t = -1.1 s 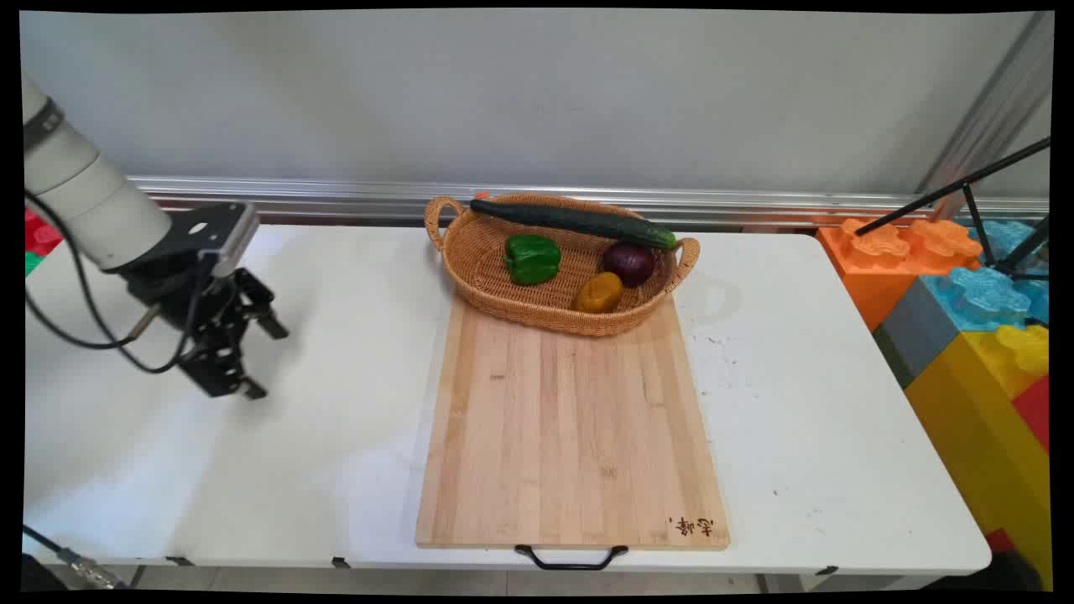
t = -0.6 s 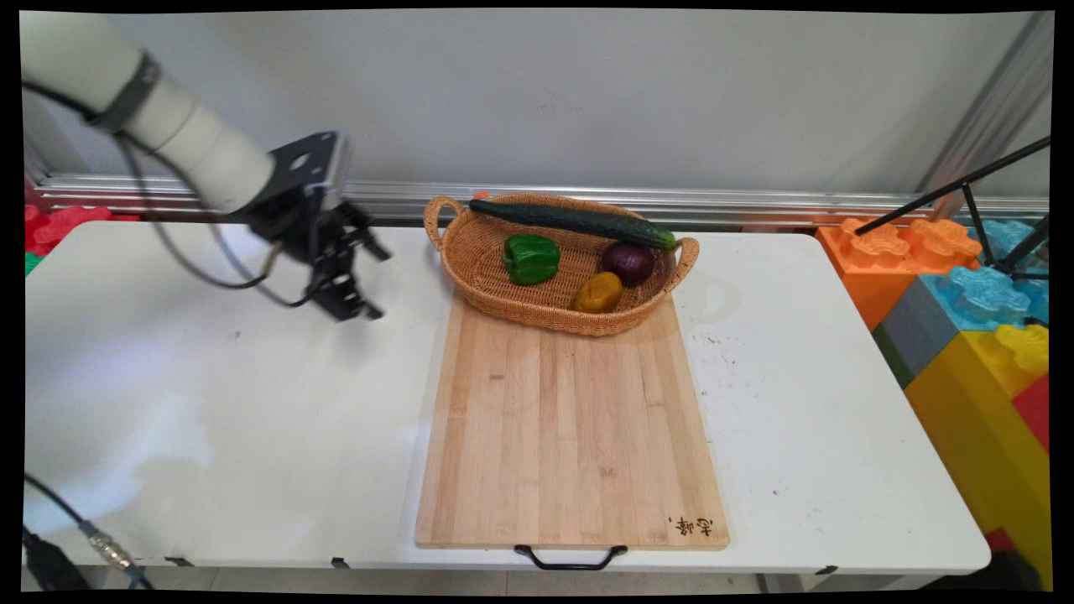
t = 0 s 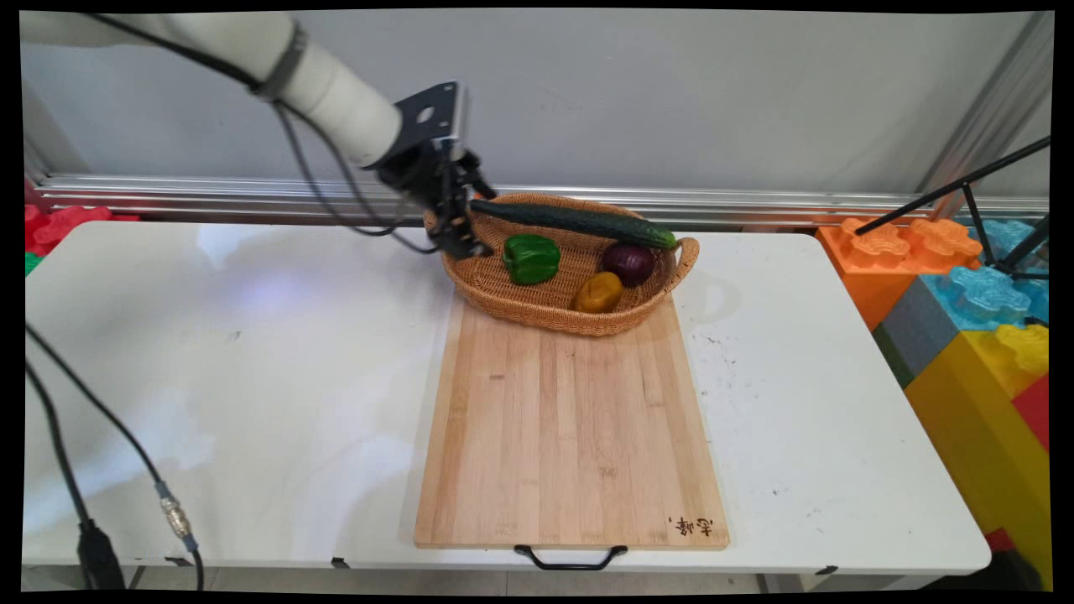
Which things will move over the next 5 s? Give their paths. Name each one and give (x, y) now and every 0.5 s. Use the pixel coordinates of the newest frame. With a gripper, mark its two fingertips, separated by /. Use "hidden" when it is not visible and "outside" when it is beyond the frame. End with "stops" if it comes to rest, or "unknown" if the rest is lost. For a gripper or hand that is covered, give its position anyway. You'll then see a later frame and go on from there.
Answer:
dark green cucumber: (574, 221) (574, 221) (574, 221) (574, 221) (574, 220) (591, 209) (615, 195) (616, 252) (610, 336) (581, 366) (571, 374)
black robot gripper: (490, 252)/(493, 195) (541, 240)/(545, 183) (575, 246)/(580, 190) (589, 249)/(596, 201) (583, 241)/(587, 212) (594, 230)/(597, 205) (613, 218)/(616, 192) (612, 277)/(614, 248) (603, 361)/(605, 330) (578, 391)/(582, 359) (571, 397)/(575, 363)

